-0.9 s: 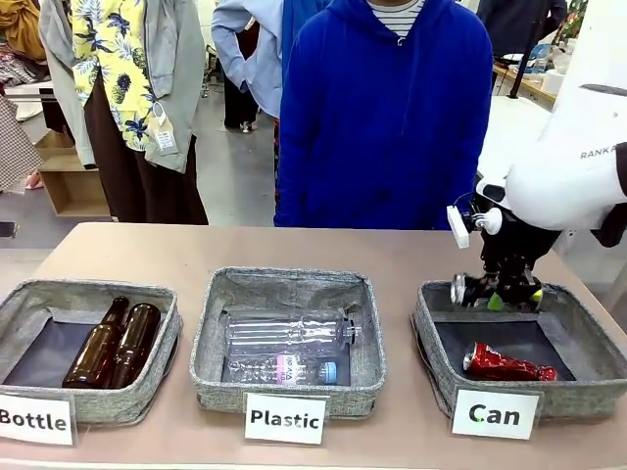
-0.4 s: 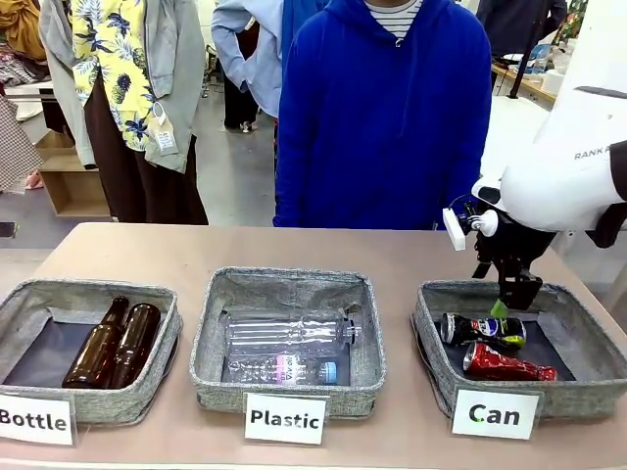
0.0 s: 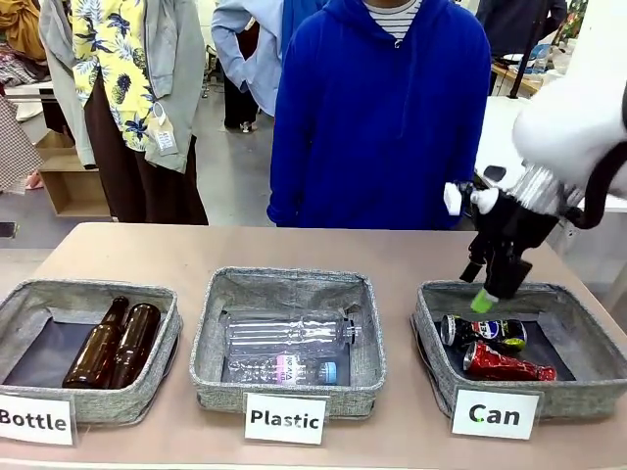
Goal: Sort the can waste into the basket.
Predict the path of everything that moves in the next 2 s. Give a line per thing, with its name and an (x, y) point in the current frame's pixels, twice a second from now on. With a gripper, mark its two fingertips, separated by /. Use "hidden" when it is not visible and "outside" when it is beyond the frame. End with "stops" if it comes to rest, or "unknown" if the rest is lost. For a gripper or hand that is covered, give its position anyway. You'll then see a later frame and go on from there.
robot's right gripper: (466, 283)/(477, 311) (471, 250)/(485, 238) (488, 248)/(499, 208) stops

